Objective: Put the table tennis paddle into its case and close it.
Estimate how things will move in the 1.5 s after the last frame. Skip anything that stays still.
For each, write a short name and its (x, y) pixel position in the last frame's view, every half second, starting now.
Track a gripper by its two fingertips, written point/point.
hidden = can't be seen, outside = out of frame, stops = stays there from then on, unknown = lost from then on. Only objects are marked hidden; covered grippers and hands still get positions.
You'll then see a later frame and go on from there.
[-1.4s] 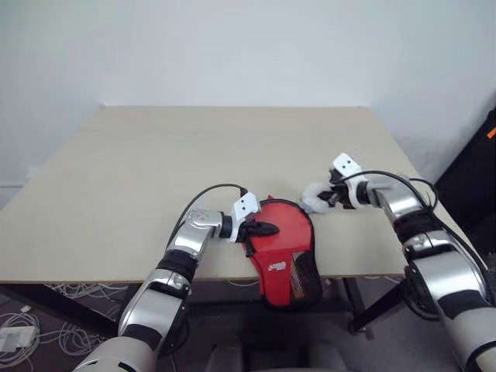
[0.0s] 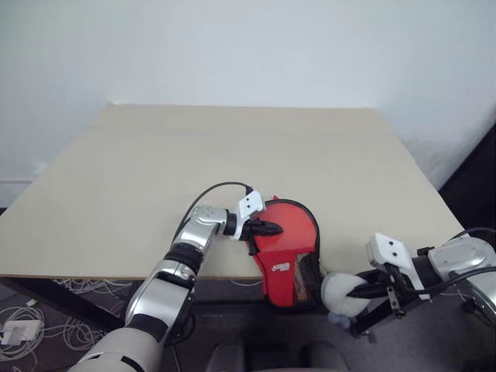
fluffy white and blue plush charm: (343, 298) (337, 317) (328, 328) (325, 343)
left gripper: (283, 231)/(282, 228) (280, 231)/(278, 224) (276, 230)/(273, 220) (267, 231)/(260, 213)
right gripper: (346, 295)/(349, 280) (340, 296)/(339, 271) (334, 282)/(330, 248) (322, 250)/(323, 216)

